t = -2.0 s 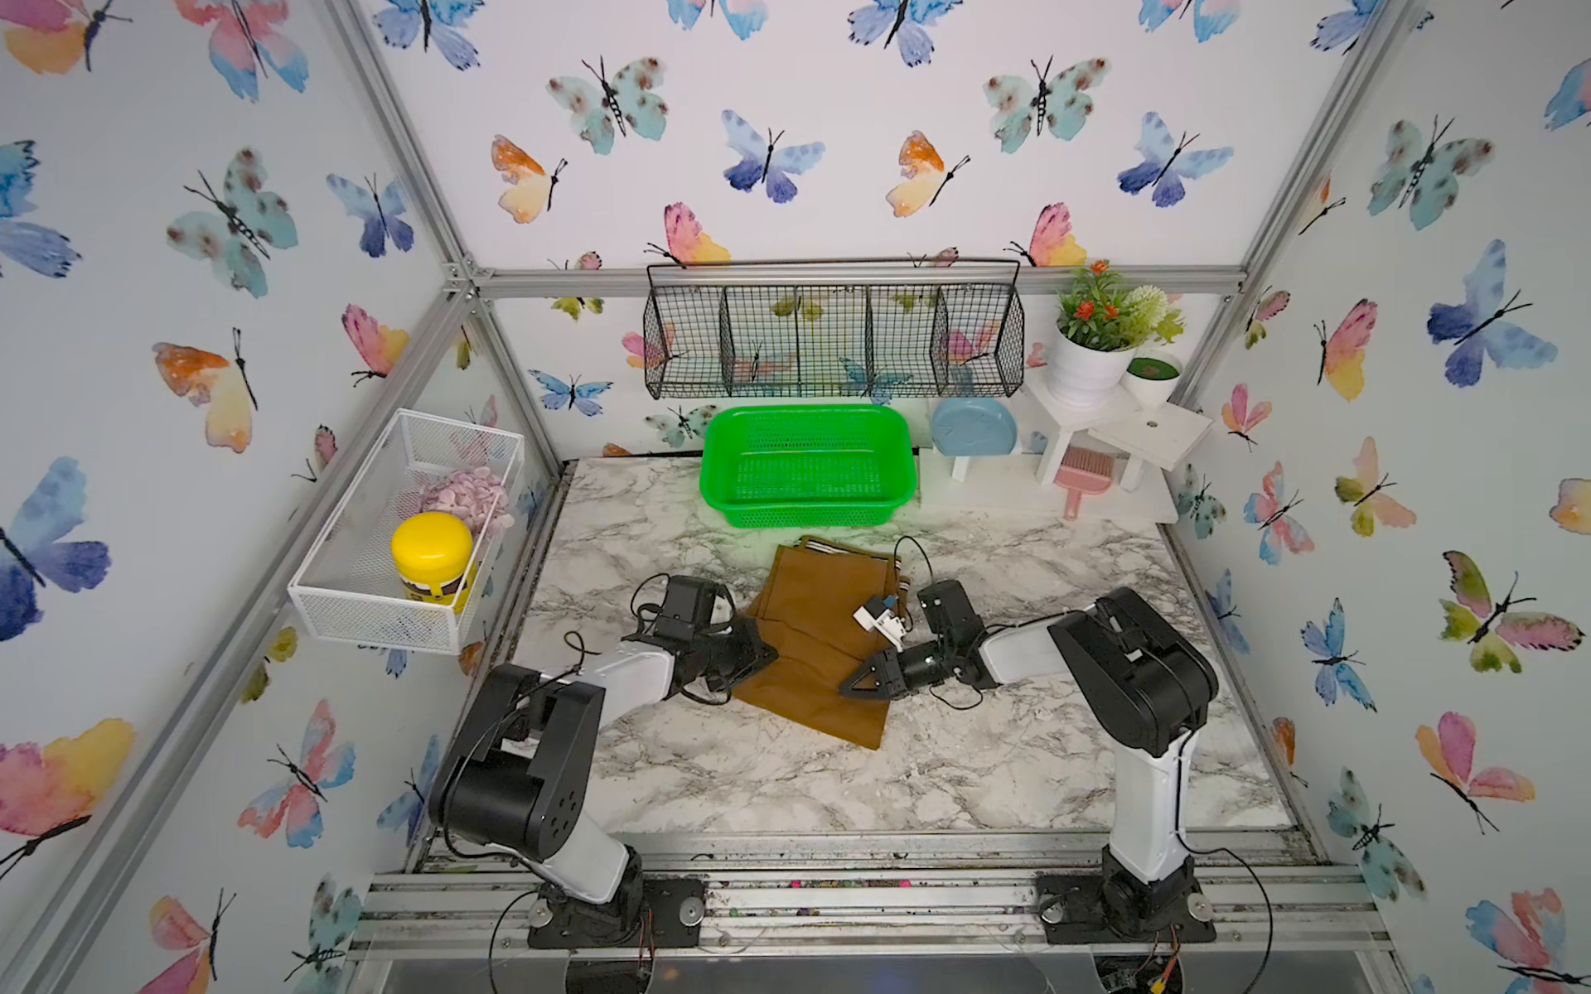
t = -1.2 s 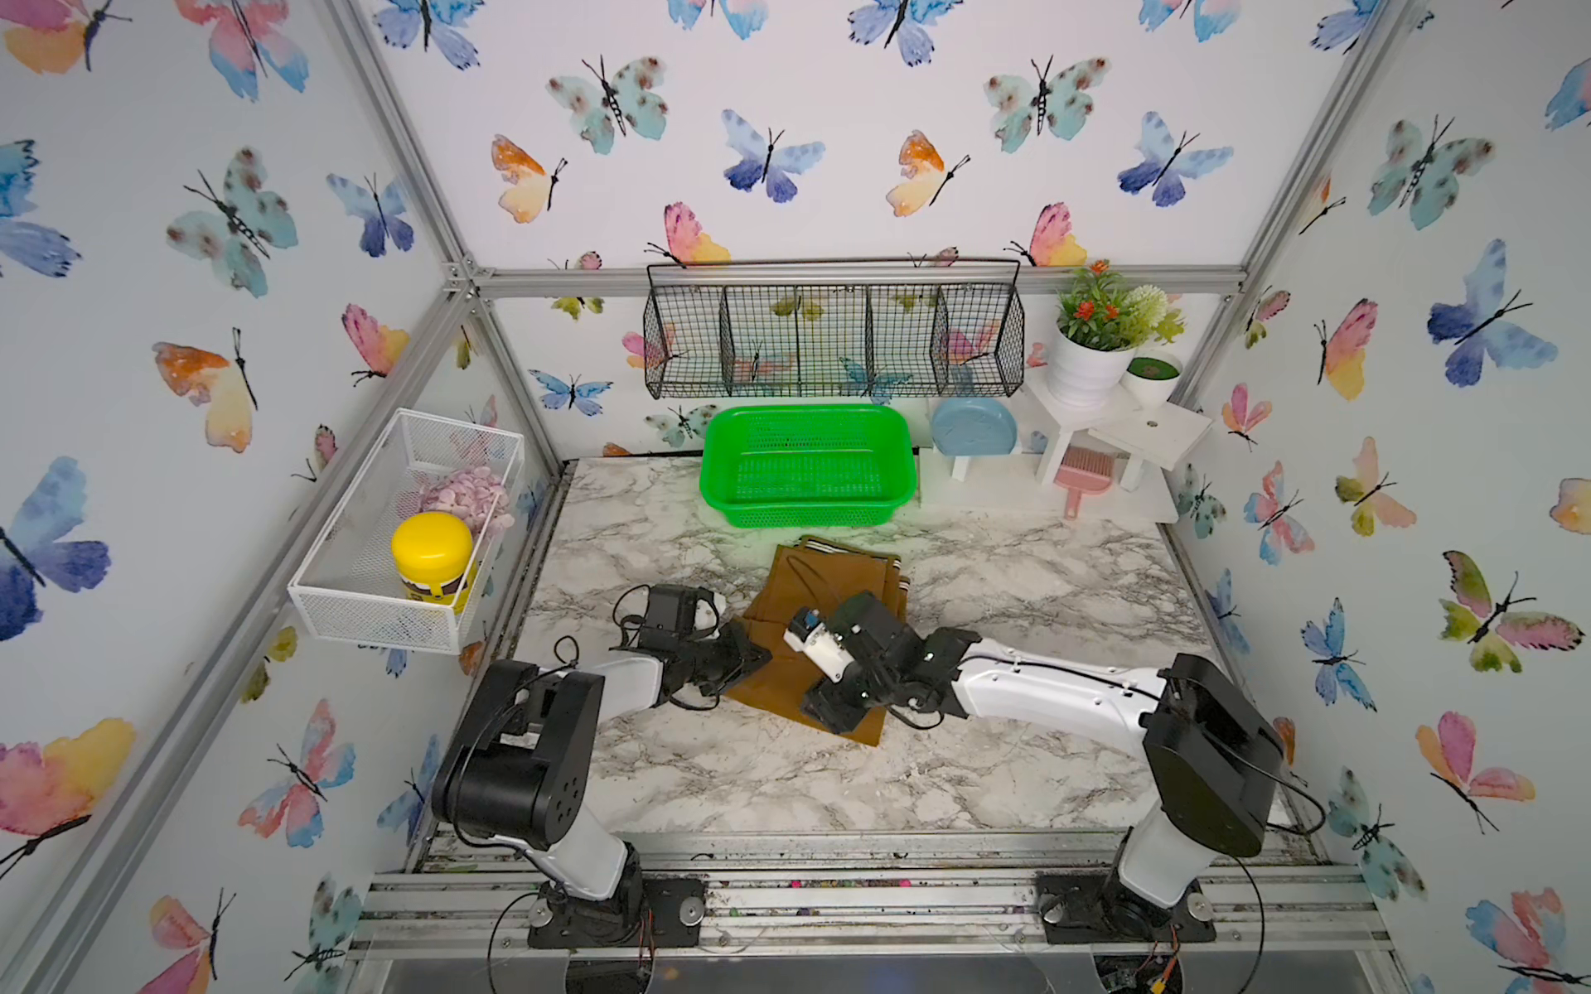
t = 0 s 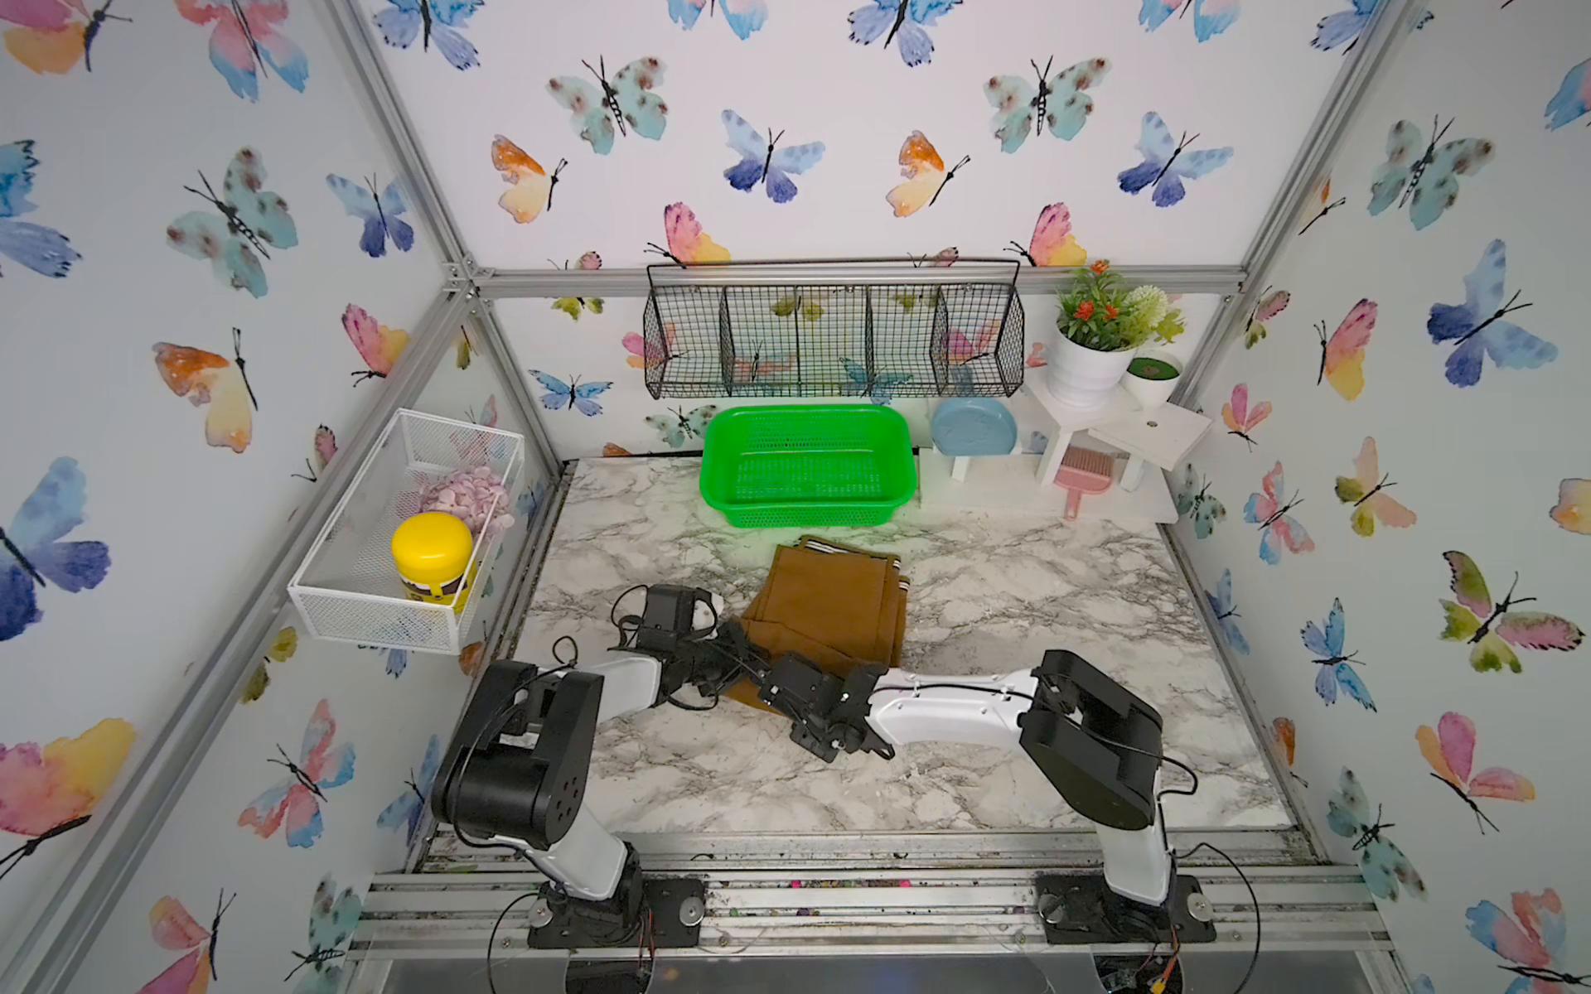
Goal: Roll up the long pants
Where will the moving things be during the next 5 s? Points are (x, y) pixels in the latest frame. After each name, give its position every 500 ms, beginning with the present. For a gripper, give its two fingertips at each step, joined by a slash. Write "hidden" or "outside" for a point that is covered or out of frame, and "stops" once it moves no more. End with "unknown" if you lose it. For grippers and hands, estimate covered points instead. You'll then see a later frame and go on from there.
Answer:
brown long pants: (820, 629) (807, 642) (786, 663) (768, 671) (776, 631) (788, 624) (805, 619) (810, 619) (818, 613) stops
robot's left gripper: (764, 656)/(764, 655) (739, 648)/(739, 647) (707, 614)/(708, 613) (701, 609)/(702, 608) (699, 605)/(700, 605) (719, 609)/(719, 609) (776, 586)/(777, 586) (795, 582)/(796, 582) stops
robot's right gripper: (809, 718)/(822, 699) (810, 711)/(816, 703) (778, 738)/(783, 734) (765, 702)/(766, 705) (789, 629)/(789, 634) (817, 627)/(816, 632) (831, 626)/(831, 630) (835, 624)/(834, 628) (844, 560)/(852, 567) (859, 549)/(869, 552) (812, 587)/(820, 588)

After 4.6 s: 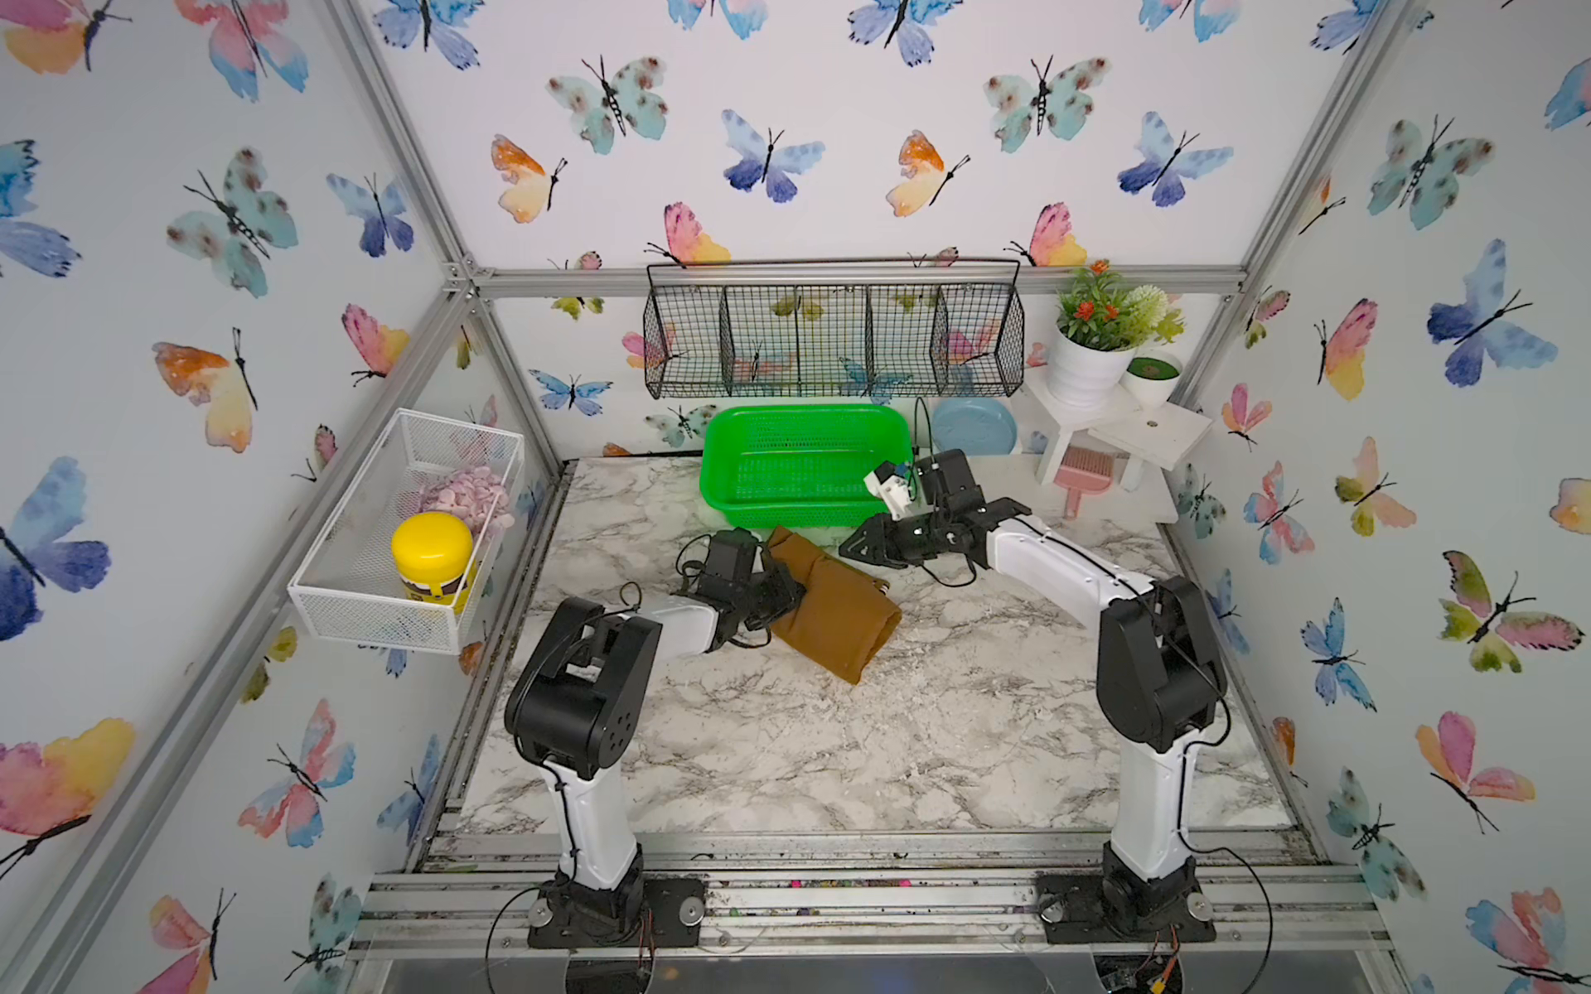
brown long pants: (828, 606) (827, 606) (826, 606) (825, 606) (828, 606) (828, 605) (823, 604) (820, 602) (803, 603) (783, 604) (778, 604)
robot's left gripper: (800, 590)/(801, 590) (799, 591)/(799, 590) (781, 589)/(781, 588) (825, 559)/(825, 559) (799, 579)/(800, 579) (797, 578)/(797, 578) (788, 575)/(789, 575) (789, 576)/(790, 575) (784, 574)/(784, 574) stops
robot's right gripper: (839, 550)/(849, 552) (819, 604)/(826, 606) (848, 612)/(852, 614) (849, 612)/(853, 614) (849, 612)/(853, 614) (852, 595)/(865, 598) (856, 561)/(883, 563) (849, 569)/(861, 574) (815, 594)/(826, 594) (797, 600)/(809, 602) (797, 600)/(804, 602)

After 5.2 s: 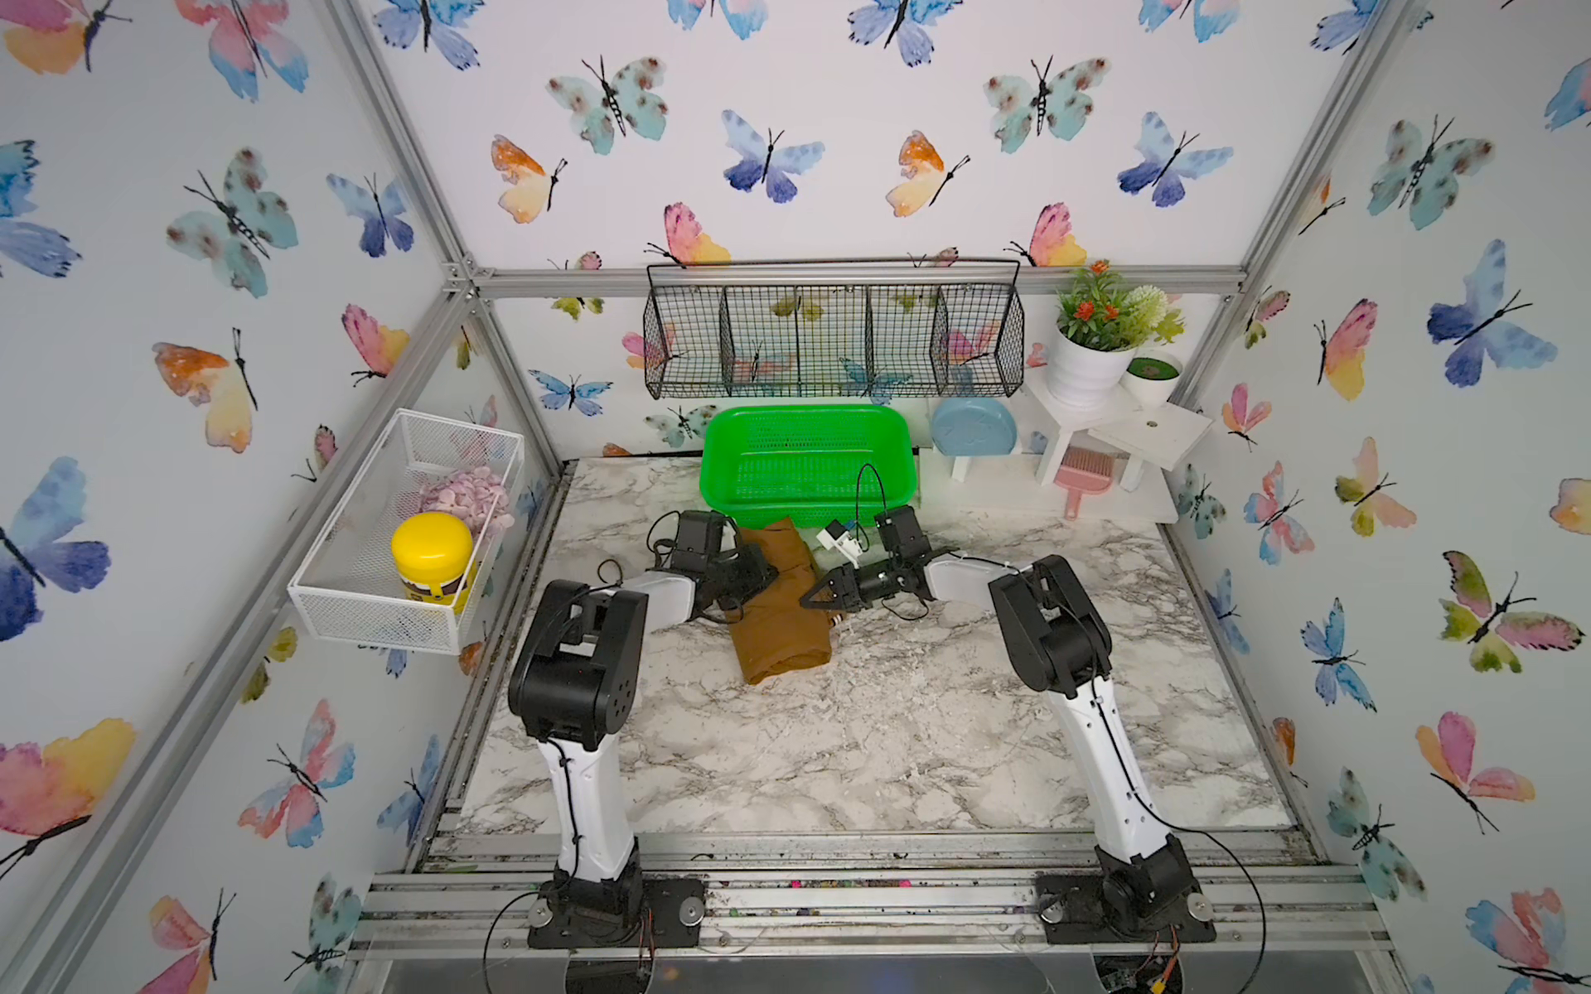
brown long pants: (776, 604) (802, 617) (828, 631) (860, 607) (870, 596) (873, 594) (873, 594) (868, 591) (855, 529) stops
green plastic basket: (808, 465) (809, 465) (810, 465) (811, 465) (813, 465) (822, 462) (833, 460) (848, 504) (828, 554) (843, 546) (845, 544)
robot's left gripper: (774, 573)/(775, 573) (765, 578)/(766, 577) (749, 529)/(770, 513) (757, 523)/(778, 503) (758, 512)/(777, 491) (769, 504)/(776, 492) (772, 510)/(775, 505) (774, 563)/(779, 556) (752, 634)/(775, 607) (759, 592)/(799, 550) (740, 558)/(782, 514)
robot's right gripper: (797, 602)/(801, 603) (795, 619)/(798, 619) (845, 639)/(848, 639) (890, 591)/(894, 590) (895, 595)/(899, 594) (895, 595)/(899, 594) (893, 596)/(898, 595) (891, 590)/(895, 590) (887, 531)/(889, 531) (884, 525)/(888, 527) (877, 517)/(880, 521)

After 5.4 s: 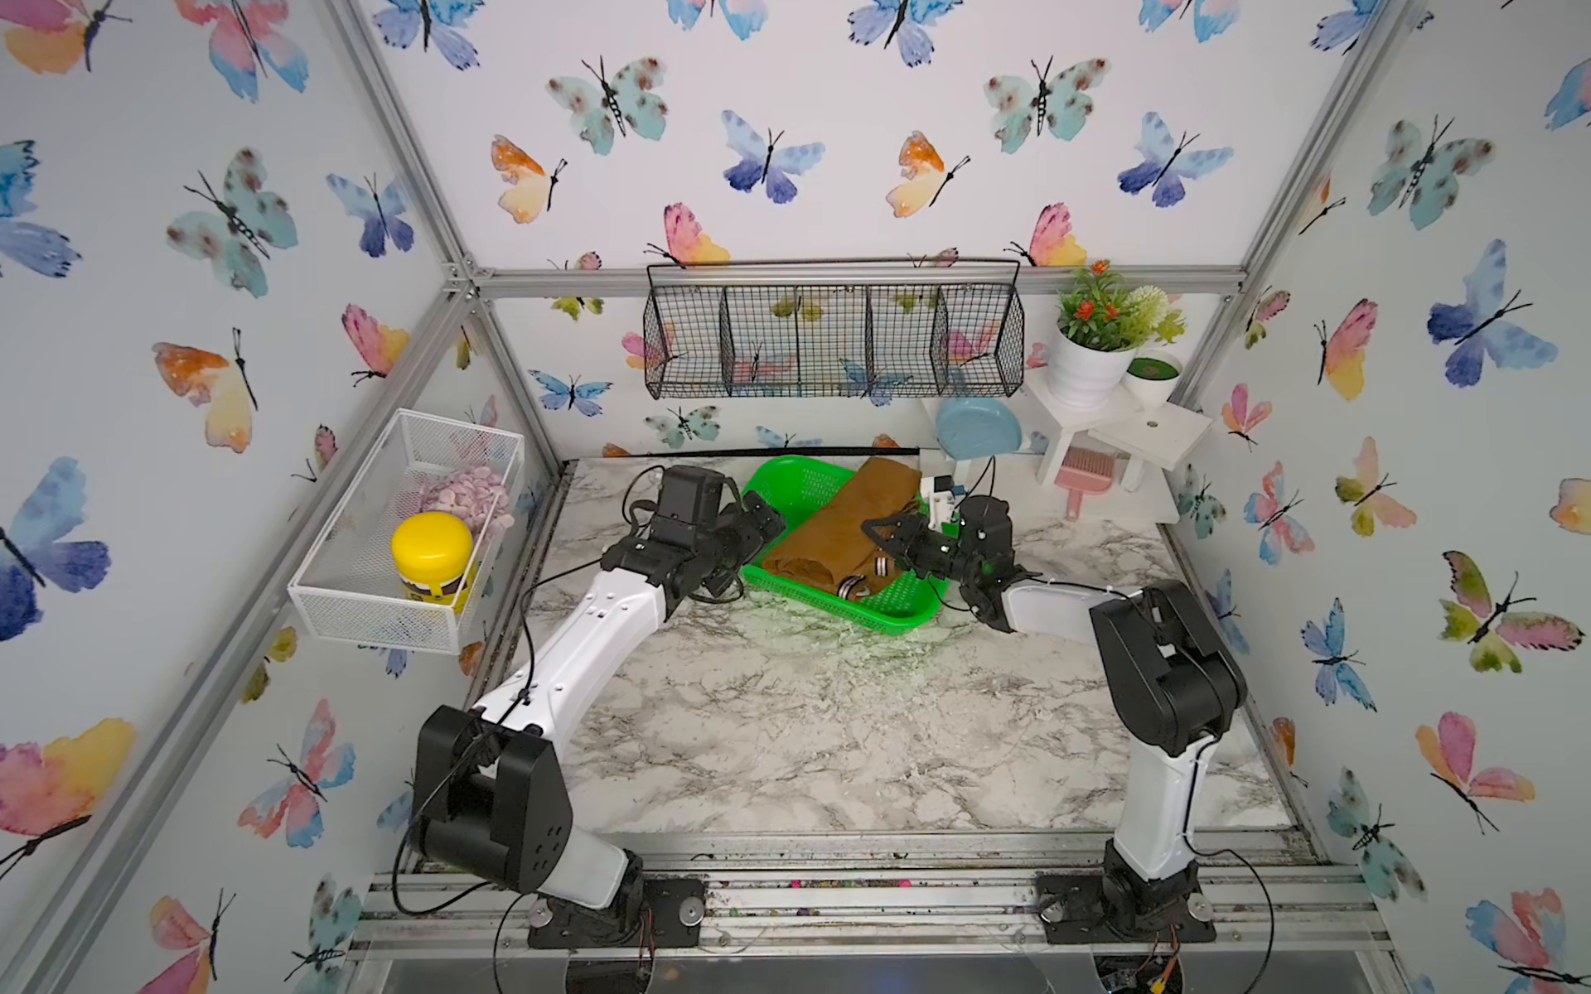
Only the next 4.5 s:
robot's left gripper: (739, 560)/(781, 516) (740, 561)/(781, 517) (737, 561)/(778, 517) (734, 563)/(775, 519) (664, 550)/(718, 515) (626, 594)/(691, 588) (611, 609)/(677, 602) (596, 622)/(661, 610) stops
robot's right gripper: (867, 521)/(869, 525) (860, 532)/(863, 536) (857, 534)/(869, 544) (878, 506)/(903, 518) (960, 508)/(996, 518) (995, 553)/(1055, 549) (1021, 587)/(1084, 585) (1022, 601)/(1085, 599) (1033, 606)/(1096, 608) (1036, 605)/(1099, 609)

